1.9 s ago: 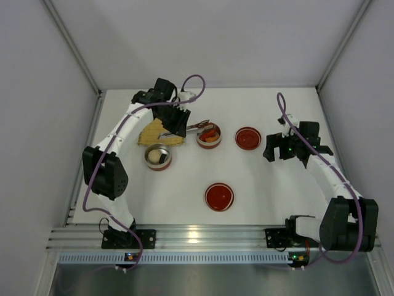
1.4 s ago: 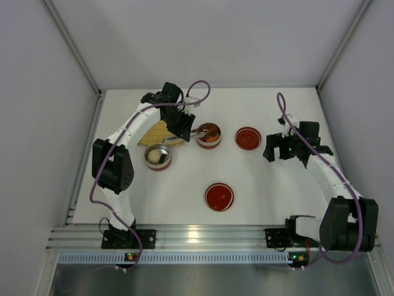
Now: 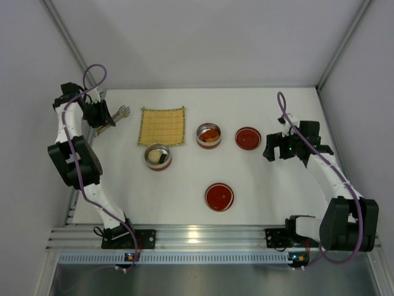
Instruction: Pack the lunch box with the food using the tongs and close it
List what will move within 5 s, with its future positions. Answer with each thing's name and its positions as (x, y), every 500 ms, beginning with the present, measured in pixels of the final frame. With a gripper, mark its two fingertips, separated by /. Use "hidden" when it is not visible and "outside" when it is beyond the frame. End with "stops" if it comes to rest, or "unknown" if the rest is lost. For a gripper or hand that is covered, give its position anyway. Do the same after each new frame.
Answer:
metal tongs: (113, 120) (119, 136) (122, 138) stops
round red lid: (219, 197) (219, 197) (219, 197) (219, 197) (219, 197) (219, 197) (219, 196) (219, 196) (216, 193) (208, 185) (207, 182)
robot's left gripper: (110, 126)/(115, 125) (114, 145)/(122, 143) (113, 145)/(126, 143) (111, 136)/(125, 134) (127, 134)/(140, 142) (152, 150)/(162, 164) (163, 161)/(169, 178) (161, 159)/(166, 178) (182, 168)/(180, 189) (201, 173)/(192, 193) (200, 181)/(198, 185)
robot's right gripper: (264, 154)/(282, 149) (264, 154)/(282, 149) (265, 151)/(284, 146) (270, 142)/(290, 135) (270, 152)/(286, 143) (241, 182)/(249, 172) (232, 188)/(240, 181) (229, 191)/(234, 186) (221, 183)/(221, 183) (210, 177)/(210, 177) (209, 183)/(209, 183)

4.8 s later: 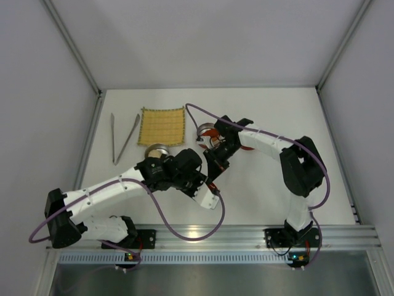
round red lid: (206, 183) (208, 181) (208, 171) (210, 171) (211, 169) (211, 167) (209, 160) (204, 151) (199, 141) (198, 140) (199, 145)
robot's left gripper: (201, 179)/(197, 187) (199, 179)/(197, 184) (198, 173)/(196, 178) (202, 174)/(201, 179) (204, 170)/(204, 175) (205, 169)/(205, 173) (200, 156)/(204, 167) (174, 118)/(181, 136) (188, 124)/(196, 140) (191, 129)/(199, 144) (193, 134)/(200, 149)
robot's right gripper: (208, 183)/(208, 183) (206, 178)/(209, 176) (234, 149)/(237, 141) (234, 168)/(232, 152) (227, 174)/(224, 158) (224, 169)/(222, 162) (218, 164)/(218, 161) (214, 142)/(215, 141) (208, 141)/(208, 141) stops

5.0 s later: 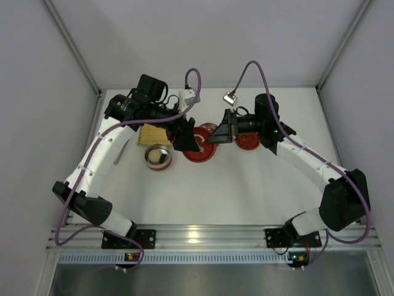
round red lid: (199, 145) (200, 143) (200, 141) (199, 141) (198, 142) (187, 144) (161, 147) (158, 149) (159, 152) stops
robot's left gripper: (194, 135)/(200, 150) (199, 143)/(201, 155) (186, 127)/(197, 143) (190, 129)/(200, 141) (197, 137)/(197, 138) (184, 137)/(184, 137) (157, 141)/(157, 141) (156, 146)/(156, 146) (158, 150)/(158, 150) stops
robot's right gripper: (205, 141)/(205, 141) (206, 140)/(207, 140) (204, 135)/(205, 136) (203, 135)/(204, 136) (203, 134)/(204, 136) (213, 124)/(217, 132) (230, 123)/(236, 131) (235, 127)/(241, 135) (235, 128)/(241, 137) stops

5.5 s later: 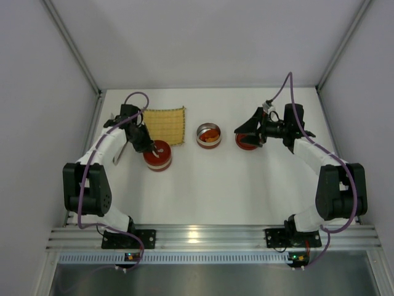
round red lid: (157, 152) (157, 153) (157, 154) (156, 154) (157, 154) (159, 155) (163, 154) (168, 157) (173, 162) (174, 172) (170, 184)
red steel container with bun and sushi: (158, 158) (158, 158) (158, 158) (158, 158) (158, 158) (159, 158) (164, 157) (168, 160) (173, 165) (175, 175) (170, 187)
robot's left gripper: (155, 150)/(155, 150) (155, 152)/(156, 152) (155, 152)/(155, 152) (154, 152)/(154, 152) (155, 152)/(155, 152) (157, 153)/(157, 153) (161, 151)/(161, 151) (171, 158)/(171, 158) (176, 166)/(176, 166) (176, 174)/(176, 174) (169, 188)/(169, 188)
robot's right gripper: (235, 131)/(240, 140) (235, 131)/(240, 140) (235, 131)/(240, 140) (235, 131)/(240, 140) (235, 132)/(240, 141) (235, 133)/(240, 142) (234, 135)/(239, 143) (234, 137)/(240, 144) (235, 140)/(241, 147) stops

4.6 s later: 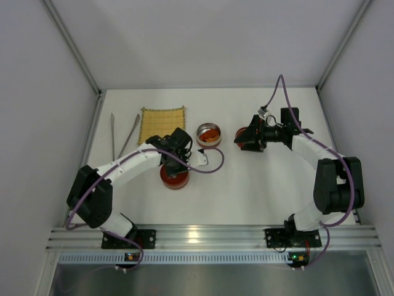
round red lid: (174, 174) (169, 185) stops
round red lid: (248, 138) (248, 138) (248, 138) (248, 138) (248, 138) (248, 138) (248, 138) (248, 138) (249, 138) (248, 139) (238, 151)
red steel container with bun and sushi: (175, 176) (170, 187) stops
robot's left gripper: (175, 176)/(175, 177) (169, 188)/(169, 188) (168, 186)/(169, 190) (168, 180)/(169, 186) (167, 172)/(168, 178) (170, 151)/(174, 159) (177, 143)/(184, 151) (179, 145)/(186, 151) (176, 142)/(185, 152) (199, 151)/(199, 173) (225, 143)/(218, 166)
robot's right gripper: (235, 141)/(241, 148) (235, 141)/(241, 148) (235, 141)/(240, 148) (235, 141)/(240, 148) (235, 141)/(240, 148) (236, 139)/(243, 143) (254, 141)/(263, 132) (259, 141)/(264, 134) (259, 137)/(261, 135) (259, 137)/(259, 137) (241, 150)/(241, 150)

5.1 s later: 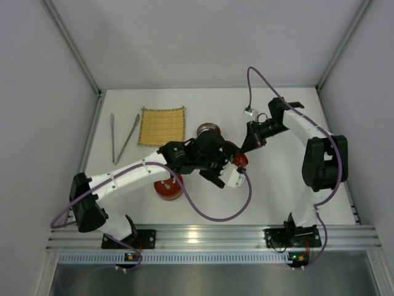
round red lid: (235, 155) (236, 162) (237, 160) hidden (184, 97) (194, 102) (199, 106) (191, 103) (193, 105) stops
robot's left gripper: (228, 147)/(219, 169) (234, 151)/(224, 168) (236, 155)/(228, 167) (233, 159)/(231, 163) (195, 108)/(199, 111) (197, 107)/(200, 107) (199, 105)/(203, 106) (189, 102)/(193, 102) (191, 104)/(195, 104) (194, 105)/(198, 105) (195, 105)/(199, 106)
robot's right gripper: (240, 153)/(240, 153) (236, 162)/(236, 162) (235, 162)/(235, 162) (233, 160)/(235, 161) (252, 114)/(259, 119) (213, 100)/(221, 101) (202, 103)/(207, 108) (201, 105)/(208, 109) (200, 104)/(205, 110) (196, 106)/(201, 112) (196, 106)/(200, 111)

